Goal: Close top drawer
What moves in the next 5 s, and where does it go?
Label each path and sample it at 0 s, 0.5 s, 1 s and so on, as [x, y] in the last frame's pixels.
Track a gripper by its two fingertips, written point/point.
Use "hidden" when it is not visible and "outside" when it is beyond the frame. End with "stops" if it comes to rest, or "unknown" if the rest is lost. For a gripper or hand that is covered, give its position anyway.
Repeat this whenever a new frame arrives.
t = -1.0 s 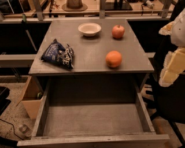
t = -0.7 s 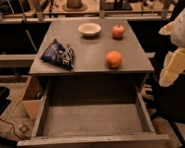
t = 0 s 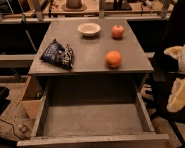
gray wooden top drawer: [92, 112] [92, 112] [92, 112] [92, 112] [92, 112] [92, 112] [92, 112] [92, 112] [92, 112] [92, 107] [92, 103]
robot gripper with yellow fingers: [164, 52]/[170, 110] [162, 75]/[168, 134] [155, 95]/[160, 147] [154, 111]/[158, 147] [153, 124]/[157, 147] [153, 135]/[157, 147] [153, 147]/[156, 147] outside [132, 147]/[133, 147] [119, 141]/[119, 146] [114, 134]/[114, 140]

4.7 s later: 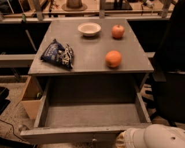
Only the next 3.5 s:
gray wooden top drawer: [92, 106] [92, 102] [92, 96] [92, 93] [92, 91] [92, 89] [92, 86] [92, 82]
robot gripper with yellow fingers: [116, 139]/[116, 144] [113, 132]/[113, 138] [112, 128]/[112, 133] [106, 118]/[106, 123] [104, 114]/[104, 119] [104, 111]/[104, 116] [106, 106]/[106, 111] [109, 103]/[109, 108]

